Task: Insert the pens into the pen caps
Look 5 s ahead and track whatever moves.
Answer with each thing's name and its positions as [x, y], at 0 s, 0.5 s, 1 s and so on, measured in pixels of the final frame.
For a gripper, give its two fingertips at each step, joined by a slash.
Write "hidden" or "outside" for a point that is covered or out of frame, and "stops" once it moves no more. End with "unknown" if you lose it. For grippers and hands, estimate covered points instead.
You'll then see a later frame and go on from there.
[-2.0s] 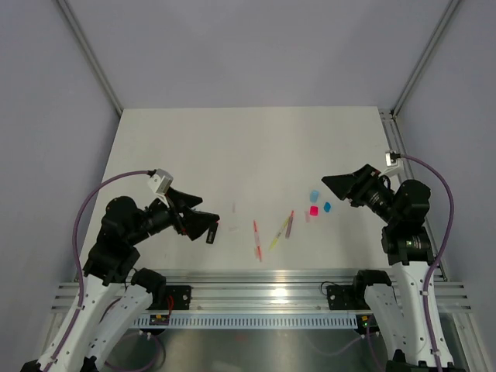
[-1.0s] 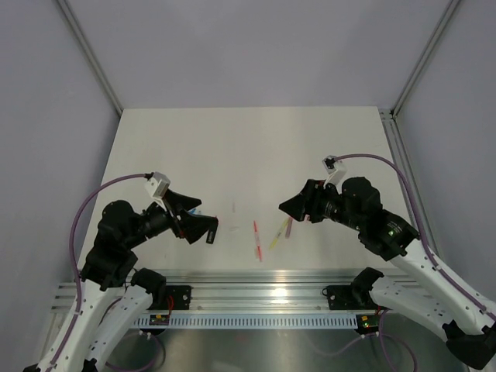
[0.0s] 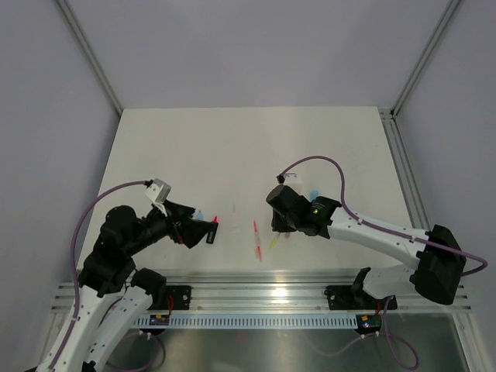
yellow highlighter pen: [279, 233] [279, 233] [279, 233] [279, 233] [277, 226] [272, 212] [264, 213] [255, 224] [251, 226] [248, 219] [244, 211]
robot's left gripper: [195, 209]/[213, 223] [196, 212]/[214, 227] [196, 214]/[213, 231] [196, 214]/[213, 231] [196, 214]/[213, 231] [199, 214]/[217, 228] [226, 201]/[237, 203] [240, 204]/[246, 204] [243, 208]/[247, 208] [246, 210]/[246, 210] [241, 200]/[241, 200]
robot's right gripper: [273, 223]/[278, 223] [273, 229]/[281, 230] [274, 234]/[281, 235] [275, 237]/[280, 238] [274, 234]/[275, 234] [274, 213]/[275, 213] [264, 223]/[265, 222] [257, 232]/[258, 231] [253, 230]/[253, 230] [251, 228]/[251, 228] [255, 218]/[263, 210]

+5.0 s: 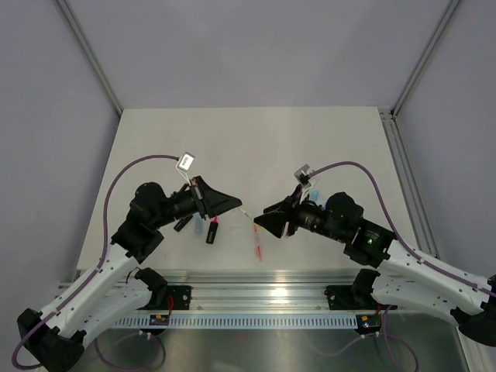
yellow highlighter pen: [244, 212] [237, 195] [232, 185] [233, 185] [233, 185] [234, 185] [235, 187] [243, 218] [247, 245] [246, 252] [240, 254]
robot's left gripper: [241, 200]/[241, 200] [223, 178]/[222, 178] [218, 174]/[218, 174] [222, 175]/[222, 175] [222, 174]/[222, 174] [223, 173]/[222, 173] [224, 178]/[222, 178] [222, 193]/[227, 200] [230, 239]/[232, 252] [231, 254]/[230, 264] [235, 260]/[233, 266]
robot's right gripper: [255, 218]/[263, 210] [261, 196]/[270, 186] [249, 190]/[254, 182] [243, 188]/[246, 183] [239, 187]/[243, 183] [240, 186]/[241, 185] [240, 189]/[241, 188] [252, 216]/[253, 216] [254, 252]/[255, 250] [248, 253]/[249, 252] [242, 252]/[243, 251]

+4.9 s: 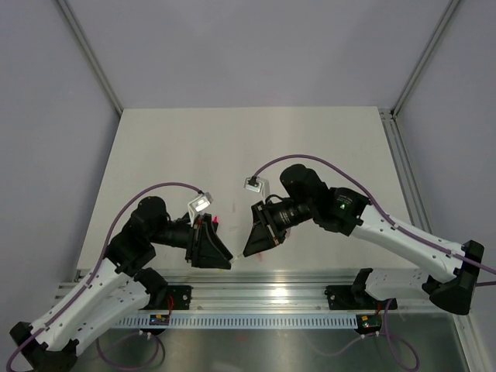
yellow highlighter pen: [241, 254] [237, 253] [233, 251] [233, 246] [231, 248] [229, 251] [228, 250] [229, 247] [218, 211] [196, 198] [190, 195]
robot's left gripper: [233, 258]/[232, 265] [236, 264]/[236, 265] [235, 258]/[235, 259] [235, 254]/[235, 254] [235, 255]/[234, 256] [232, 259]/[232, 260] [232, 258]/[231, 259] [233, 254]/[233, 255] [225, 217]/[225, 218] [202, 204]/[203, 204] [193, 201]/[194, 201]
robot's right gripper: [244, 253]/[245, 252] [240, 251]/[241, 250] [258, 246]/[262, 224] [273, 225]/[284, 203] [279, 216]/[290, 200] [271, 221]/[283, 210] [260, 224]/[270, 216] [253, 227]/[263, 221] [250, 225]/[258, 220] [248, 230]/[253, 228] [237, 226]/[245, 225]

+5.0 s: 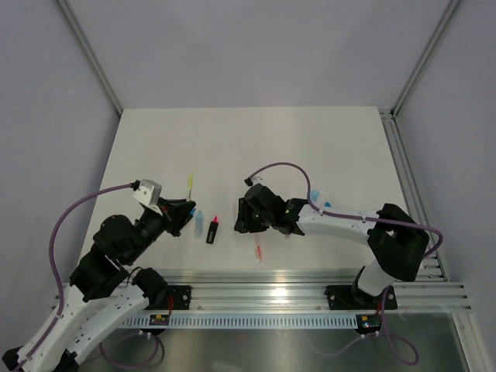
yellow highlighter pen: [189, 195] [188, 195] [187, 195] [188, 195] [188, 196] [188, 196] [184, 203] [181, 210] [175, 217] [171, 222] [171, 222]
robot's left gripper: [193, 201]/[194, 201] [192, 200]/[193, 201] [192, 201]/[193, 202] [192, 202]/[193, 202] [192, 202]/[193, 202] [192, 202]/[193, 203] [192, 205]/[193, 205] [189, 212]/[189, 213] [182, 223]/[183, 224] stops
robot's right gripper: [236, 228]/[245, 227] [231, 234]/[242, 234] [226, 231]/[237, 232] [226, 230]/[237, 231] [227, 228]/[237, 228] [227, 224]/[242, 224] [229, 221]/[243, 222] [232, 216]/[242, 218] [235, 213]/[244, 216] [231, 209]/[238, 211] [229, 209]/[232, 209]

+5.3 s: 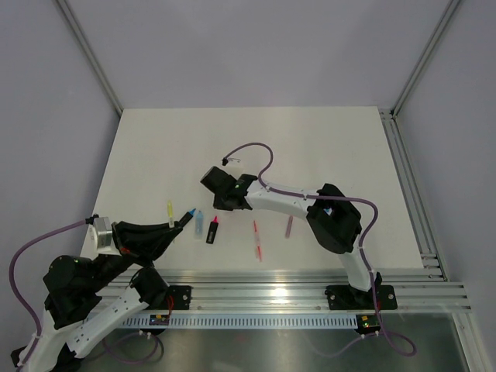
clear pen cap: [228, 212] hidden hidden hidden hidden hidden [241, 223] [244, 224] [247, 224] stops
robot's right gripper: [221, 204]/[222, 204] [224, 208]/[224, 208] [226, 211]/[226, 211] [224, 213]/[224, 213] [229, 218]/[229, 218] [232, 221]/[234, 220] [239, 218]/[247, 218] [242, 217]/[248, 217] [245, 219]/[247, 219] [244, 218]/[247, 218] [239, 218]/[250, 217]

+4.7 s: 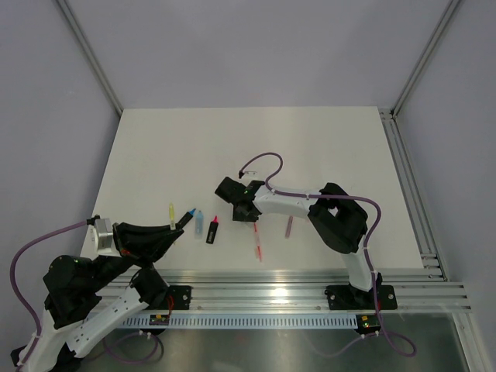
yellow highlighter pen: [173, 225] [173, 225] [173, 225] [173, 225] [173, 225] [173, 225] [173, 225] [173, 225] [173, 223] [176, 220] [185, 213]
robot's left gripper: [181, 227]/[182, 228] [181, 227]/[182, 228] [181, 227]/[182, 228] [181, 227]/[182, 228] [181, 227]/[182, 228] [181, 227]/[182, 228] [181, 227]/[182, 228] [181, 227]/[182, 228] [183, 225]/[183, 226] [185, 223]/[186, 224] [192, 217]/[193, 217]

